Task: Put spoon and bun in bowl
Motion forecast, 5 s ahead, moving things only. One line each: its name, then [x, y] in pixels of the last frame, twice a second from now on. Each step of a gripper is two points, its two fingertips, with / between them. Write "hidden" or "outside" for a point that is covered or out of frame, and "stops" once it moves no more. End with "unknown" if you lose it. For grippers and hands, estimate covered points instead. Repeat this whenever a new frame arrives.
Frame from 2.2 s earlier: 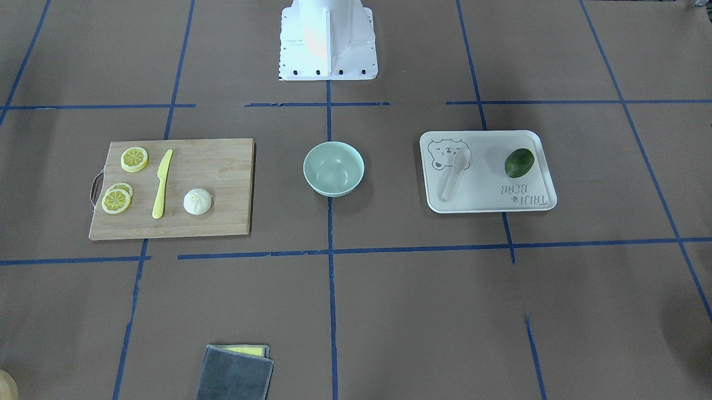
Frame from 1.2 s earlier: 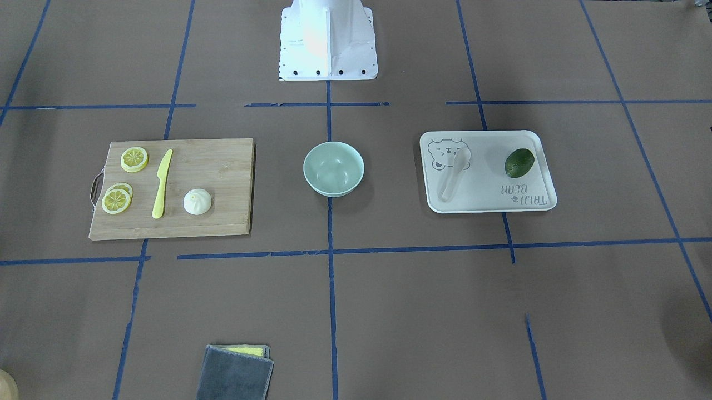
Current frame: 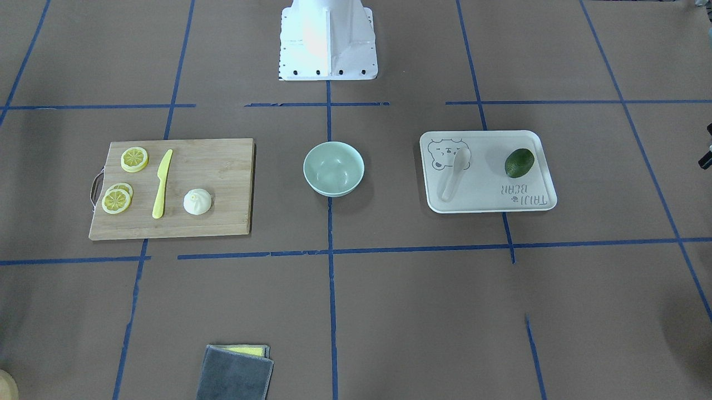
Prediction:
white spoon: [454, 173] [454, 173] [454, 173] [454, 173] [454, 173] [454, 173] [451, 174] [434, 178] [417, 183] [391, 185] [344, 184]
right gripper: outside outside [486, 180]/[530, 201] [452, 178]/[489, 194] [437, 178]/[467, 190] [440, 181]/[464, 191] [440, 184]/[458, 191] [425, 187]/[440, 192] [409, 191]/[422, 194] [385, 193]/[396, 193] [342, 191]/[354, 189]

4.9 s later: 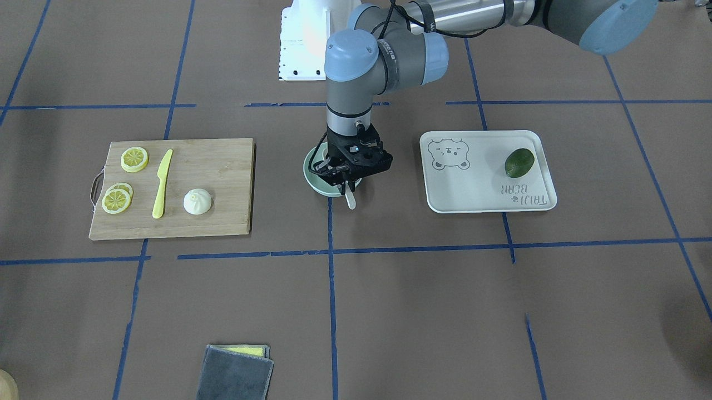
left gripper: outside outside outside outside outside outside [120, 183]/[170, 173] [151, 184]/[198, 174] [173, 195]/[212, 187] [184, 198]/[208, 193] [194, 199]/[203, 196]
right gripper: [343, 192]/[353, 190] [339, 183]/[361, 179] [335, 174]/[370, 168] [439, 182]/[483, 184] [546, 190]/[600, 202] outside outside outside outside outside outside

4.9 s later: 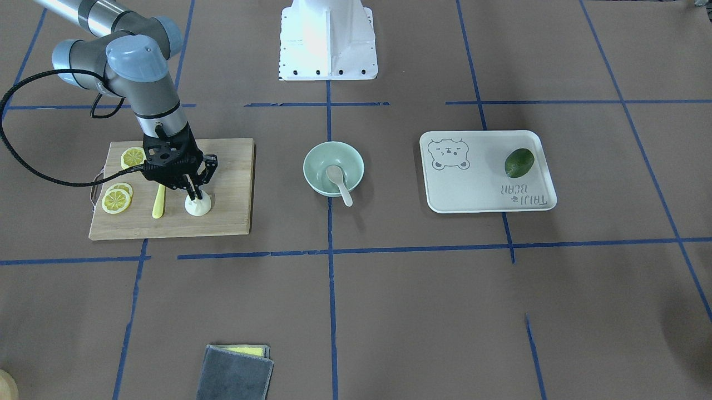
white bun: [198, 203] [217, 198] [267, 185] [317, 172] [327, 169] stops
left gripper: [192, 200]/[201, 197] [211, 194]/[219, 192] [262, 178]/[272, 177] [314, 162]/[325, 162] [259, 190]/[292, 184] [184, 227]/[239, 213] outside outside outside outside outside

